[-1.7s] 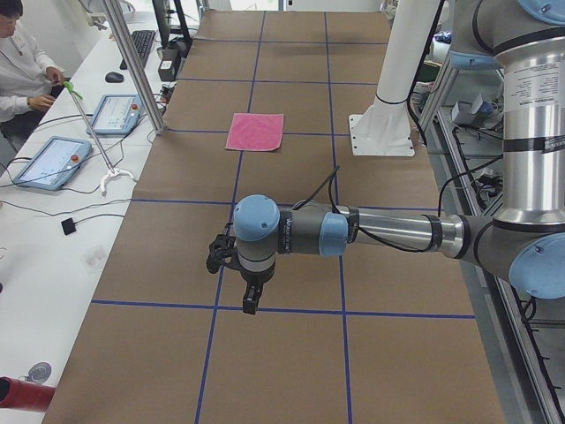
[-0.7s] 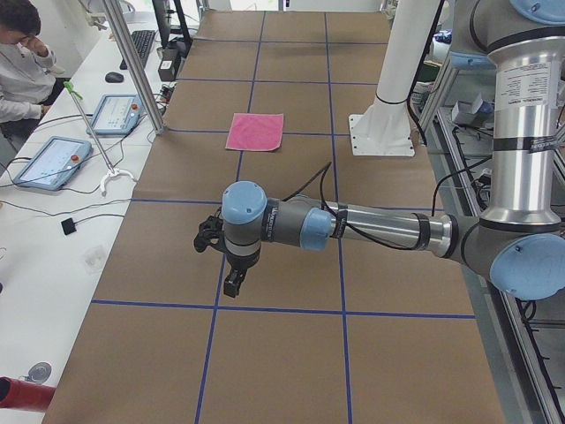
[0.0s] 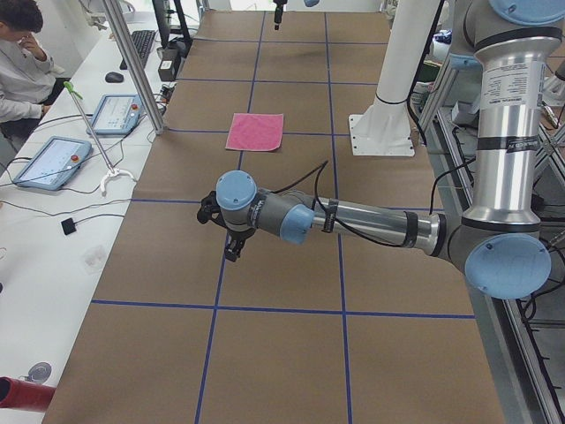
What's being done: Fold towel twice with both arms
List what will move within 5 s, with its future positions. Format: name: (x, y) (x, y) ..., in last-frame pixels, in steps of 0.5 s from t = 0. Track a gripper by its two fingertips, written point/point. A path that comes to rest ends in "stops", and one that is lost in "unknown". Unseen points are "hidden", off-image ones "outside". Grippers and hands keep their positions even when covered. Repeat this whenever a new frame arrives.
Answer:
robot's left gripper: (237, 255)/(251, 228) (244, 212)/(253, 188) (258, 180)/(260, 158) (271, 163)/(267, 143) (280, 154)/(274, 135) (282, 149)/(274, 133) (280, 148)/(275, 137) (279, 148)/(275, 140) (278, 149)/(275, 143) (277, 149)/(275, 145) (277, 150)/(277, 150)
robot's right gripper: (278, 32)/(281, 26) (275, 51)/(279, 46) (275, 73)/(282, 68) (276, 84)/(285, 80) (274, 90)/(285, 87) (272, 91)/(284, 89) (273, 92)/(285, 90) (274, 93)/(286, 91) (274, 93)/(286, 91) (274, 93)/(286, 91) (279, 98)/(291, 96)

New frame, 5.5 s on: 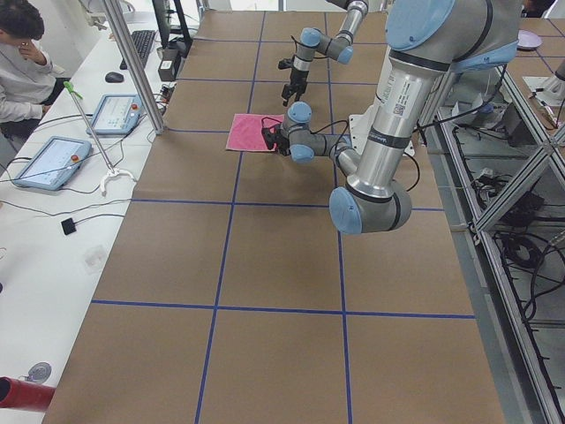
robot's left gripper: (277, 150)/(277, 150) (277, 150)/(277, 149) (277, 149)/(277, 149) (277, 150)/(277, 149) (277, 150)/(277, 150) (277, 150)/(277, 149) (277, 150)/(277, 150) (277, 150)/(277, 150) (277, 149)/(277, 149) (281, 143)/(280, 143) (288, 137)/(288, 137)
robot's right gripper: (286, 109)/(297, 105) (286, 115)/(294, 112) (286, 117)/(292, 115) (285, 117)/(291, 115) (284, 118)/(290, 116) (284, 118)/(288, 117) (284, 118)/(287, 117) (284, 118)/(287, 118) (283, 117)/(283, 117) (282, 112)/(282, 112) (288, 104)/(288, 104)

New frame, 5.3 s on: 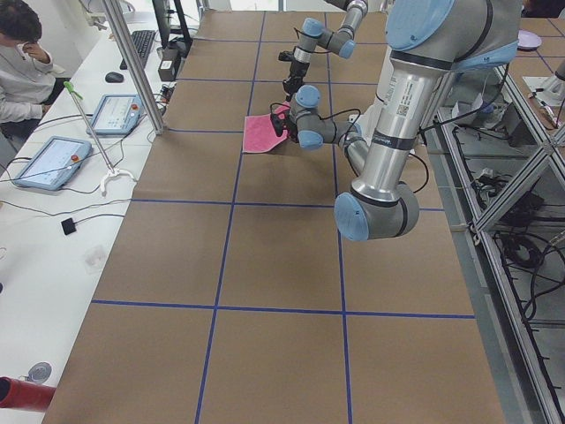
robot's left gripper: (289, 137)/(289, 137) (284, 140)/(284, 140) (270, 137)/(270, 137) (260, 135)/(260, 135) (255, 138)/(255, 138) (253, 140)/(253, 140) (251, 141)/(251, 141) (249, 143)/(249, 143) (250, 147)/(248, 143) (250, 150)/(244, 134) (254, 147)/(248, 129)
robot's right gripper: (289, 104)/(289, 104) (285, 106)/(285, 106) (277, 106)/(277, 106) (271, 105)/(271, 105) (265, 106)/(265, 106) (260, 106)/(260, 106) (258, 107)/(258, 107) (256, 108)/(256, 108) (255, 108)/(255, 108) (249, 107)/(252, 107) (244, 101)/(255, 97)

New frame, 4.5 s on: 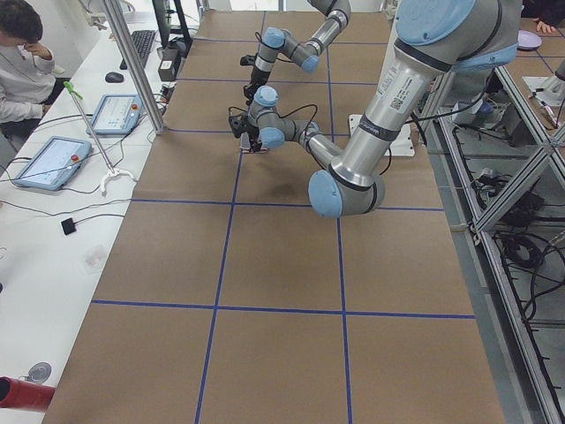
robot's left gripper: (250, 150)/(244, 134) (254, 147)/(248, 129) (260, 148)/(255, 130) (263, 151)/(260, 135) (267, 153)/(264, 142) stops
robot's right gripper: (249, 108)/(252, 107) (244, 101)/(255, 97) (249, 93)/(257, 87) (254, 82)/(259, 73) (258, 75)/(261, 66) stops

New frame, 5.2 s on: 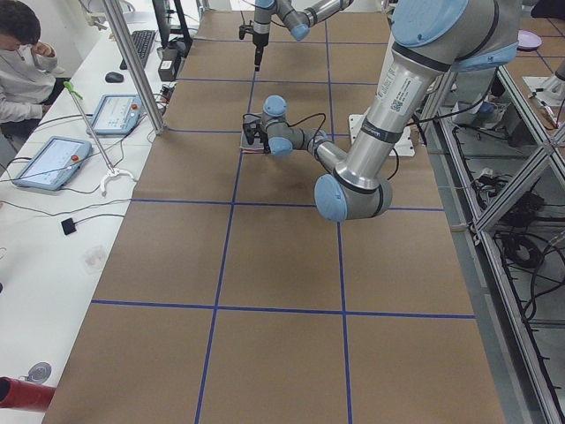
pink and grey towel: (255, 135) (255, 135) (255, 135) (255, 135) (255, 136) (256, 137) (254, 143) (250, 154) (247, 163) (249, 162) (252, 158)
robot's left gripper: (266, 152)/(262, 142) (266, 153)/(263, 144) (265, 151)/(264, 146) (265, 151)/(264, 147) (265, 149)/(264, 148) (266, 148)/(266, 148) (264, 155)/(264, 154) (259, 167)/(259, 166) (255, 175)/(255, 174) (255, 167)/(255, 167) (257, 151)/(257, 150)

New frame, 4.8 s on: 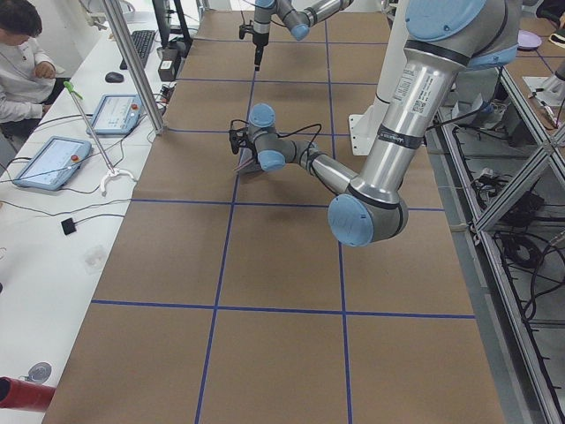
pink and grey towel: (250, 161) (255, 154) (259, 148) (258, 144) (257, 143) (256, 142) (255, 142) (255, 144) (255, 144) (255, 144) hidden
robot's left gripper: (255, 158)/(255, 157) (262, 144)/(262, 144) (267, 132)/(267, 132) (265, 126)/(265, 126) (259, 124)/(259, 124) (255, 123)/(255, 123) (253, 126)/(252, 123) (255, 128)/(251, 112) (254, 129)/(251, 113) (256, 143)/(259, 128) (243, 178)/(253, 162)
robot's right gripper: (259, 73)/(261, 64) (259, 73)/(261, 64) (259, 73)/(261, 64) (259, 73)/(261, 64) (259, 73)/(261, 64) (259, 73)/(261, 64) (259, 73)/(261, 64) (259, 73)/(261, 64) (258, 69)/(260, 59) (262, 47)/(261, 38) (270, 24)/(268, 14)

